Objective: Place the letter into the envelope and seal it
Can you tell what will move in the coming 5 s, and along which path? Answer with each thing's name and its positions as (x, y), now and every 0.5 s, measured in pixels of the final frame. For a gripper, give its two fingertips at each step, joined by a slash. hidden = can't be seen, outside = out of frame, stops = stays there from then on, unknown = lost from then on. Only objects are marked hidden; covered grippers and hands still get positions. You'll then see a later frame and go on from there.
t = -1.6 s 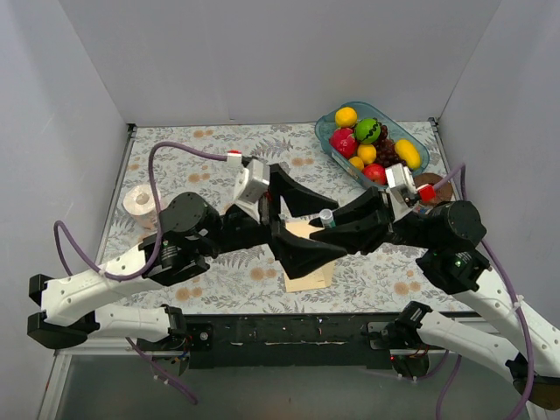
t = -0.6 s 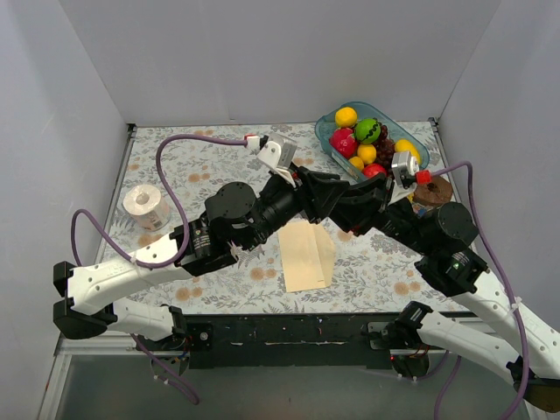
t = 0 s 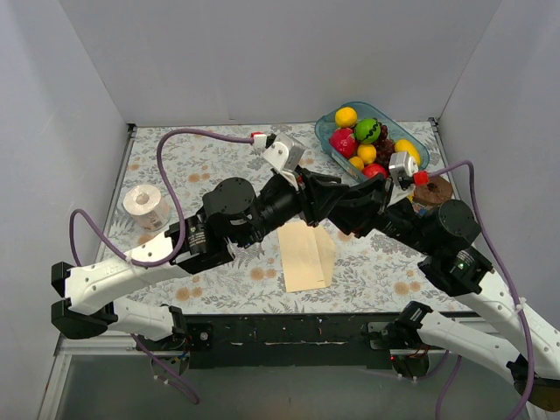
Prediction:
green and white glue stick: (339, 201) (340, 202) (341, 202) (339, 201) (333, 209) (328, 226) (330, 234) (334, 208) (331, 196) (333, 203) (340, 228)
robot's left gripper: (343, 181)/(350, 186) (345, 188)/(351, 194) (338, 182)/(345, 187) (339, 183)/(346, 188) (338, 198)/(344, 205) (352, 229)/(352, 239) (358, 225)/(347, 277) (291, 151)/(314, 168) (322, 168)/(340, 179) (332, 175)/(339, 180) (355, 213)/(356, 223)
robot's right gripper: (313, 200)/(316, 194) (310, 210)/(316, 195) (318, 211)/(324, 195) (314, 205)/(317, 199) (313, 217)/(314, 211) (319, 244)/(318, 236) (315, 247)/(313, 239) (317, 207)/(319, 201) (311, 200)/(314, 195) (313, 199)/(315, 194) (317, 234)/(316, 226)

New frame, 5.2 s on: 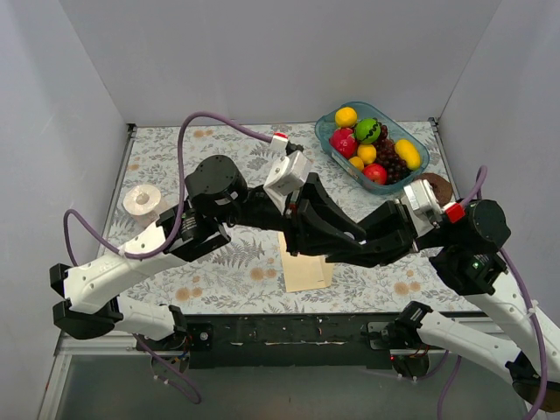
green and white glue stick: (344, 239) (334, 223) (321, 193) (331, 194) (333, 194) (335, 220) (327, 216) (318, 203) (321, 191) (324, 192) (326, 205)
robot's left gripper: (367, 235)/(365, 247) (309, 180)/(321, 225) (325, 164)/(352, 183) (331, 172)/(345, 183) (335, 177)/(342, 182) (346, 209)/(349, 218) (348, 232)/(348, 248) (299, 167)/(320, 195) (325, 170)/(340, 180) (326, 172)/(336, 178) (330, 180)/(335, 184)
robot's right gripper: (323, 254)/(321, 245) (318, 231)/(317, 222) (304, 204)/(306, 199) (309, 198)/(312, 193) (312, 197)/(315, 192) (313, 229)/(313, 221) (316, 252)/(313, 244) (303, 212)/(304, 205) (302, 200)/(305, 195) (308, 194)/(311, 190) (310, 200)/(312, 195)

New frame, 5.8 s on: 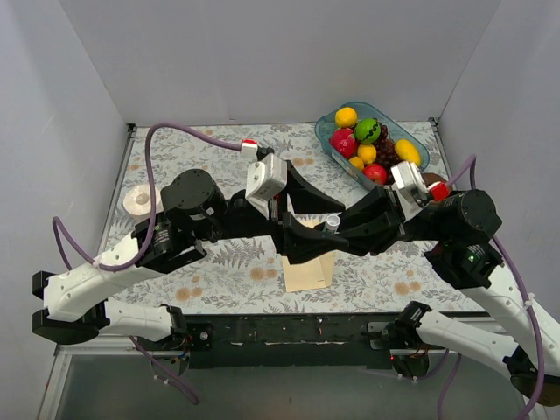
green and white glue stick: (330, 225) (347, 207) (350, 206) (345, 214) (336, 198) (337, 198) (334, 201) (333, 202) (333, 202) (334, 211) (327, 235)
robot's left gripper: (346, 209)/(350, 239) (270, 176)/(294, 210) (225, 167)/(258, 180) (210, 166)/(244, 175) (245, 156)/(283, 170) (306, 168)/(336, 184) (310, 165)/(339, 182) (328, 174)/(346, 192) (338, 187)/(348, 196) (349, 203)/(351, 209) (356, 225)/(336, 268)
robot's right gripper: (314, 237)/(312, 229) (330, 205)/(331, 201) (333, 204)/(334, 203) (334, 210)/(334, 210) (325, 196)/(328, 195) (323, 207)/(326, 203) (322, 211)/(325, 207) (317, 211)/(320, 207) (317, 209)/(321, 205) (318, 220)/(320, 215) (313, 246)/(313, 239)

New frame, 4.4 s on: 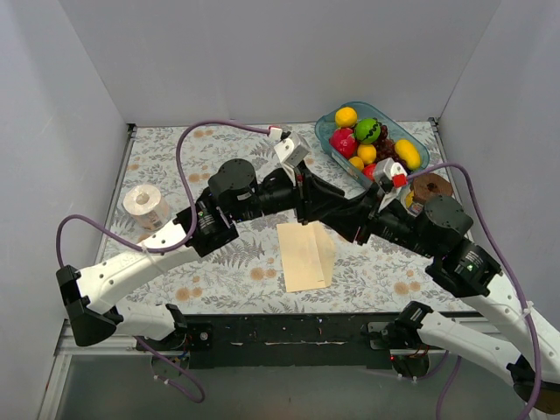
green and white glue stick: (335, 206) (327, 240) (328, 209) (328, 190) (328, 201) (329, 213) (331, 219) (346, 201) (356, 186) (342, 197) (327, 230)
robot's left gripper: (346, 197)/(350, 202) (358, 231)/(338, 271) (325, 163)/(344, 187) (330, 167)/(343, 176) (340, 182)/(343, 187) (349, 232)/(343, 244) (320, 176)/(322, 218) (280, 155)/(299, 184) (278, 158)/(299, 185) (248, 173)/(274, 177) (260, 215)/(280, 229)
robot's right gripper: (318, 215)/(321, 210) (316, 252)/(315, 244) (312, 203)/(314, 198) (313, 195)/(316, 191) (312, 204)/(314, 198) (313, 250)/(311, 242) (316, 220)/(316, 212) (344, 183)/(345, 183) (344, 180)/(343, 180) (326, 199)/(329, 197) (318, 232)/(322, 229)

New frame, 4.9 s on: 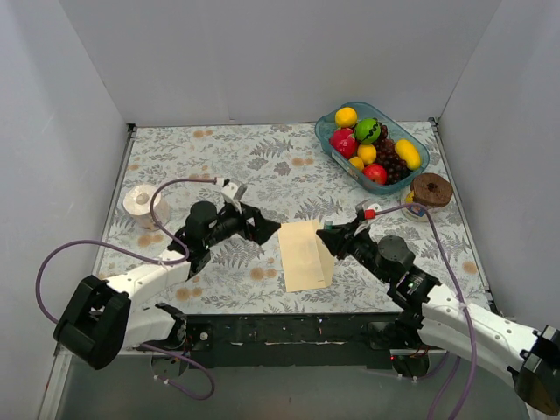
green and white glue stick: (327, 229) (320, 232) (315, 231) (314, 231) (314, 232) (315, 232) (314, 233) (312, 233) (312, 234) (312, 228) (313, 221)
robot's left gripper: (260, 210)/(280, 223) (271, 229)/(288, 252) (269, 238)/(284, 262) (272, 243)/(286, 268) (280, 225)/(292, 255) (286, 233)/(295, 263) (284, 238)/(293, 266) (283, 246)/(292, 272) (287, 248)/(295, 275) stops
robot's right gripper: (318, 229)/(322, 227) (311, 230)/(315, 227) (307, 228)/(311, 225) (305, 230)/(308, 227) (306, 229)/(310, 225) (308, 232)/(311, 228) (307, 235)/(311, 232) (305, 235)/(309, 232) (305, 238)/(308, 235) (306, 245)/(310, 242) (305, 231)/(309, 228)

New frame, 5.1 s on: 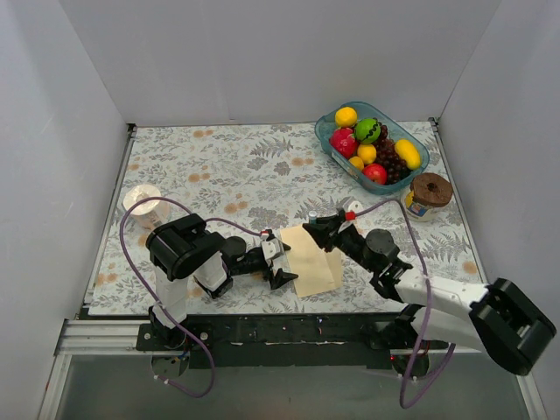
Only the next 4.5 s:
green and white glue stick: (313, 220) (309, 256) (304, 272) (300, 276) (295, 279) (291, 279) (291, 279) (303, 249) (317, 231) (315, 226)
robot's right gripper: (304, 223)/(308, 220) (303, 269)/(305, 266) (299, 286)/(301, 283) (292, 283)/(294, 280) (286, 288)/(287, 285) (284, 289)/(285, 286) (284, 289)/(285, 287) (295, 254)/(297, 251) (309, 232)/(313, 229) (307, 226)/(310, 224)

